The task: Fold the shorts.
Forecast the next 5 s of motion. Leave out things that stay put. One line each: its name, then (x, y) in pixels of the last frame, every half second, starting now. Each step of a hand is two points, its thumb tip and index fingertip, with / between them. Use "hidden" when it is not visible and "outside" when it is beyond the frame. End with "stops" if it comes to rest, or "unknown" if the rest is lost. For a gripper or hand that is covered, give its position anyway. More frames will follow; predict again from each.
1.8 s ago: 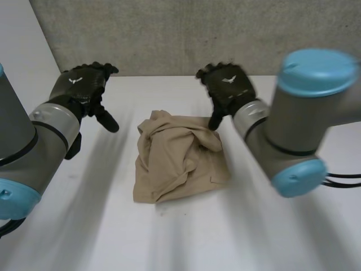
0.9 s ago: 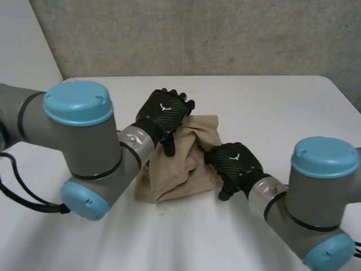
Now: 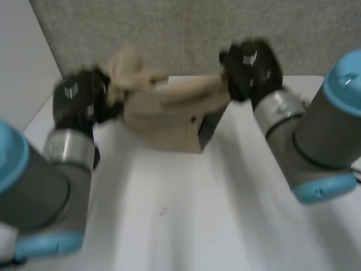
khaki shorts: (172, 104) (166, 168) (166, 170) (165, 164) (163, 153) (176, 138) (189, 178) (190, 151) (191, 139) (192, 143) (192, 143)
left robot hand: (120, 108)/(111, 90) (122, 167)/(118, 99) (139, 183)/(158, 134) (142, 167)/(165, 130) (136, 128)/(150, 98) outside (99, 65)/(101, 45) (118, 72)/(121, 32) (135, 101)/(143, 50) (149, 160)/(160, 117) (159, 196)/(166, 164)
right robot hand: (235, 97)/(226, 79) (232, 178)/(220, 154) (231, 187)/(218, 161) (233, 176)/(221, 152) (237, 152)/(227, 132) outside (280, 92)/(271, 69) (260, 92)/(248, 54) (257, 107)/(240, 61) (268, 142)/(250, 103) (269, 156)/(252, 130)

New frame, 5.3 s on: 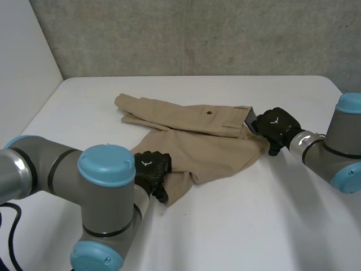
khaki shorts: (192, 143) (192, 143) (189, 140) (178, 76) (195, 158) (178, 25) (186, 87) (194, 148) (197, 185) (194, 185) (193, 185)
left robot hand: (165, 200)/(169, 169) (166, 203)/(170, 175) (136, 173)/(139, 156) outside (112, 90)/(113, 78) outside outside outside (109, 199)/(133, 151) (123, 164)/(141, 137) (127, 150)/(145, 125)
right robot hand: (272, 154)/(255, 130) (268, 145)/(257, 130) (272, 148)/(258, 134) (318, 20)/(328, 5) (271, 106)/(265, 93) (294, 3)/(299, 0) (293, 86)/(288, 76) (292, 168)/(277, 152) (290, 217)/(270, 196) (287, 213)/(269, 194) (286, 212)/(269, 194)

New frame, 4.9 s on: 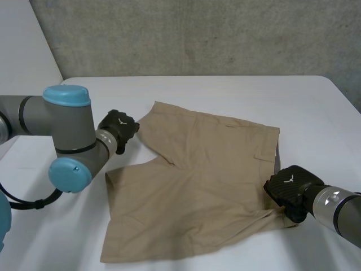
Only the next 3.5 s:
khaki shorts: (193, 185) (193, 185) (193, 185) (191, 184) (190, 183) (190, 181) (190, 180) (190, 177)
left robot hand: (120, 152)/(137, 128) (155, 142)/(178, 113) (131, 150)/(149, 130) (125, 161)/(142, 134) (119, 172)/(135, 138) (126, 229)/(142, 188) (131, 267)/(146, 229) (129, 263)/(141, 235)
right robot hand: (286, 212)/(269, 193) (286, 215)/(269, 195) (285, 213)/(269, 194) (282, 202)/(270, 186) (278, 191)/(271, 178) (274, 185)/(269, 173) (272, 181)/(269, 169) (274, 178)/(271, 167)

